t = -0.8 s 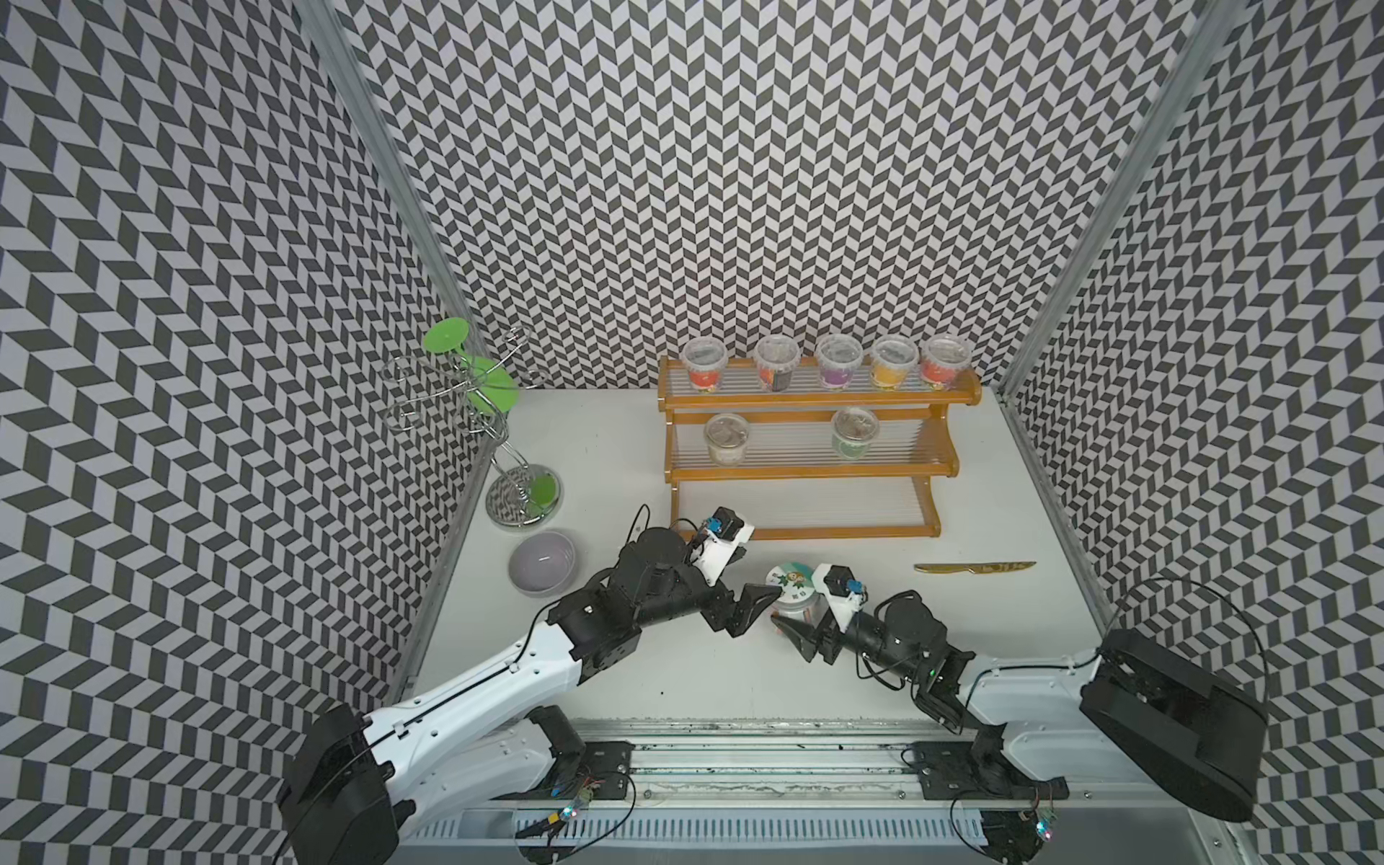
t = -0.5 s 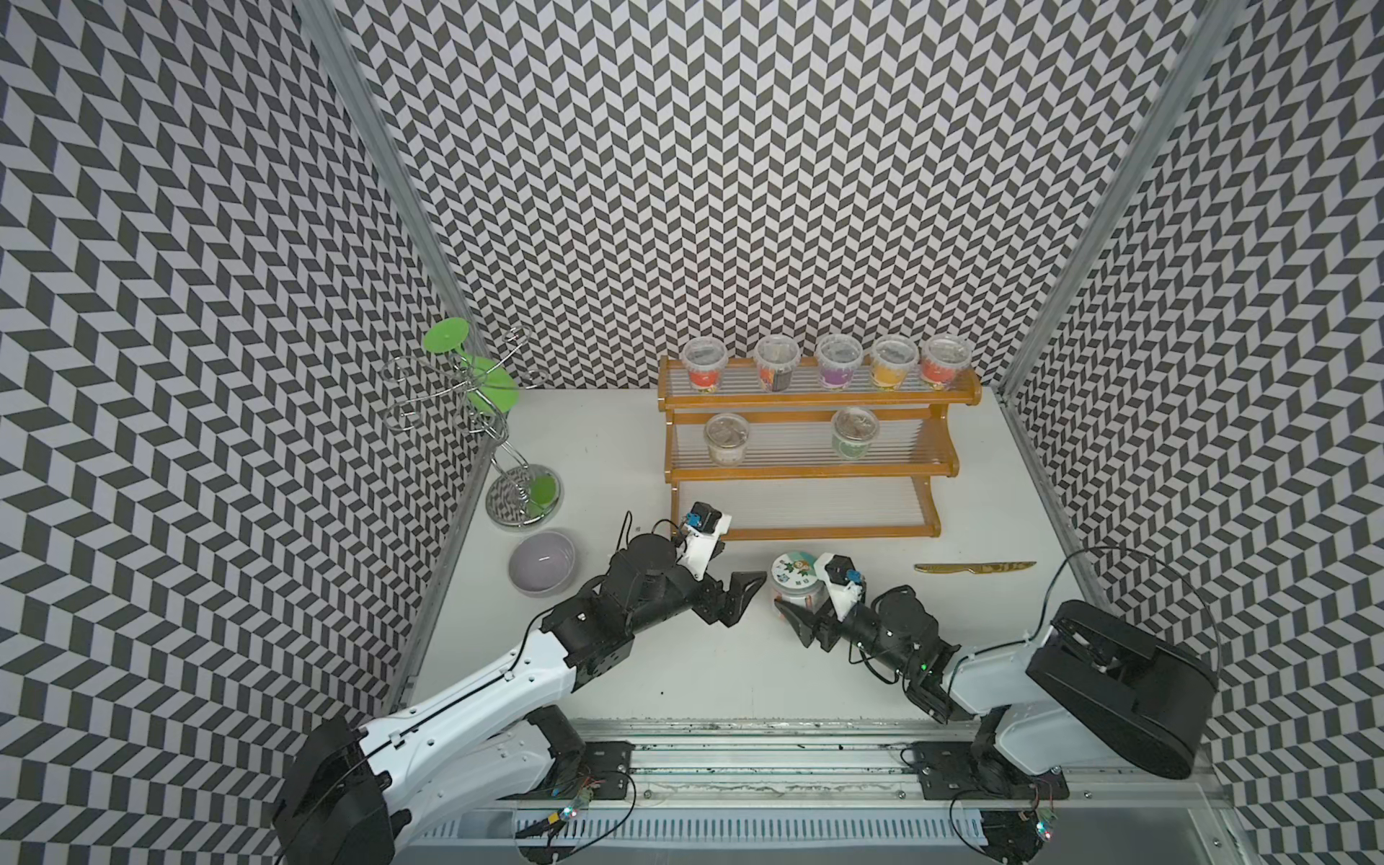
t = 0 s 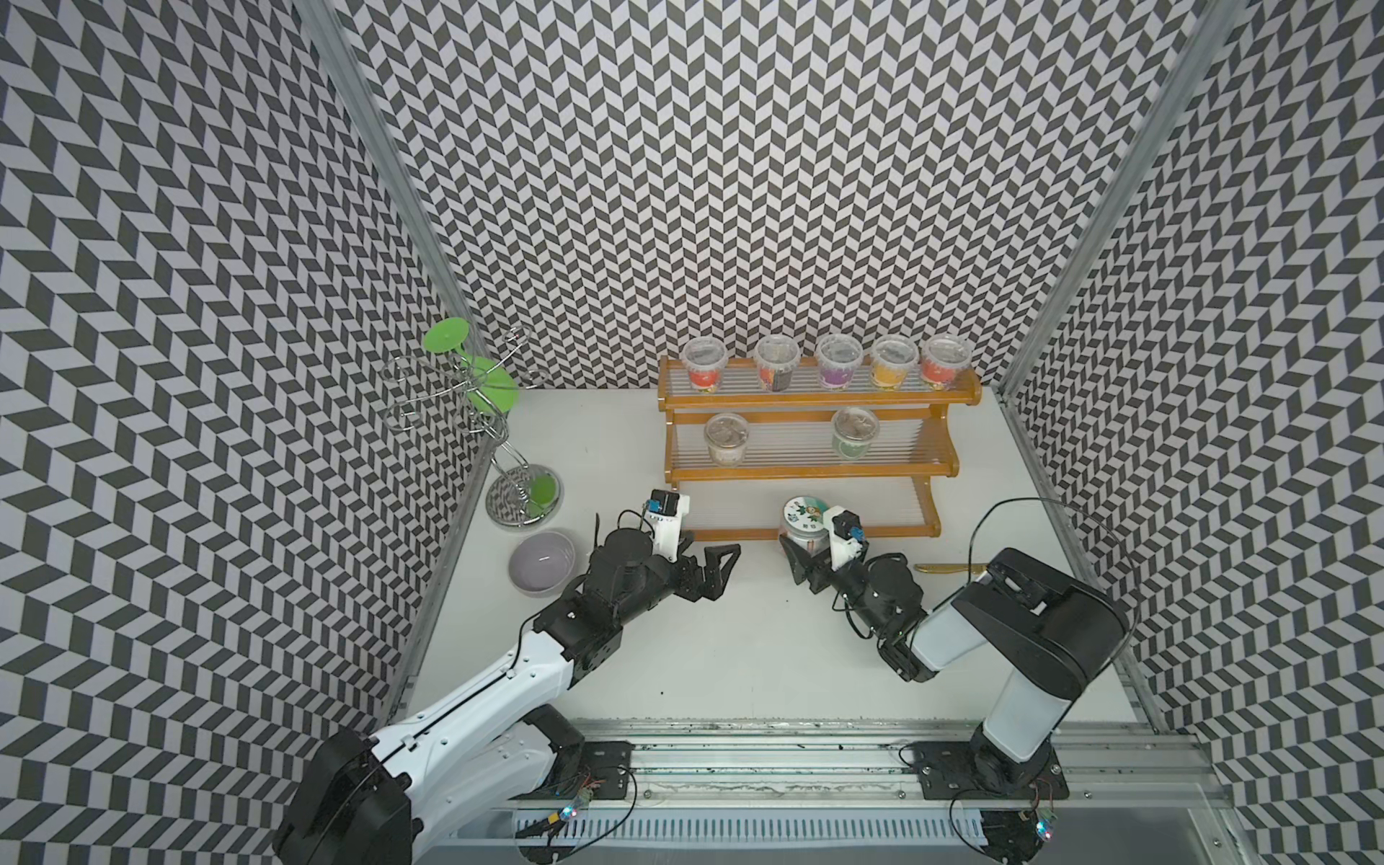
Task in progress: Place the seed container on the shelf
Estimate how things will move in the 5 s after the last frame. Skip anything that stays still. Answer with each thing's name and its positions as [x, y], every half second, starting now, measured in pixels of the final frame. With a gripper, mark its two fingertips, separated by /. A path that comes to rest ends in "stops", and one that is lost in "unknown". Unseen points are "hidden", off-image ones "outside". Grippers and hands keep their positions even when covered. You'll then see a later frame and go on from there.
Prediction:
seed container with patterned lid: [807, 521] [797, 506] [787, 504] [792, 504] [793, 504] [791, 500] stops
robot's left gripper: [695, 536]/[739, 550] [691, 534]/[735, 547] [689, 533]/[731, 546] [686, 532]/[729, 545] [688, 533]/[730, 547] [686, 536]/[728, 549] [686, 535]/[728, 549] [680, 532]/[723, 545] [613, 510]/[668, 507] [527, 503]/[586, 485] [541, 513]/[596, 506]
robot's right gripper: [784, 534]/[821, 514] [776, 514]/[814, 497] [767, 509]/[805, 497] [770, 506]/[815, 496] [774, 524]/[819, 511] [778, 521]/[812, 512] [779, 502]/[810, 498] [782, 525]/[823, 517] [854, 516]/[907, 509] [945, 497]/[1008, 511] [940, 505]/[999, 515]

